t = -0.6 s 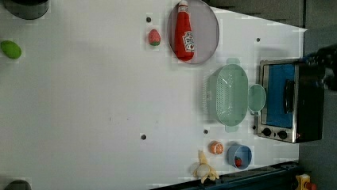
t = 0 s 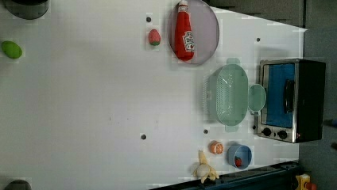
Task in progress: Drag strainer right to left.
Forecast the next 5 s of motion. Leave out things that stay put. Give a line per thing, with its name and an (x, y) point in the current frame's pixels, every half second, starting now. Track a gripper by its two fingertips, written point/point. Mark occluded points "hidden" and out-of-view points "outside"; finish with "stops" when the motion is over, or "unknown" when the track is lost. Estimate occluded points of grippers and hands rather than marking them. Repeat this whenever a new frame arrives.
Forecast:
green oval strainer: (229, 95) (229, 95) (229, 95) (226, 96) (220, 96) (215, 97) (207, 97) (195, 97) (184, 96) (168, 97) (151, 98)
black robot gripper: (324, 123)/(331, 146) (282, 108)/(287, 131) (240, 93)/(243, 115) (219, 88)/(221, 110) (212, 90)/(214, 112) (206, 92)/(207, 114) (196, 91)/(196, 114) (182, 89)/(183, 112) (169, 87)/(170, 111) (151, 87)/(153, 112) (133, 88)/(135, 114)

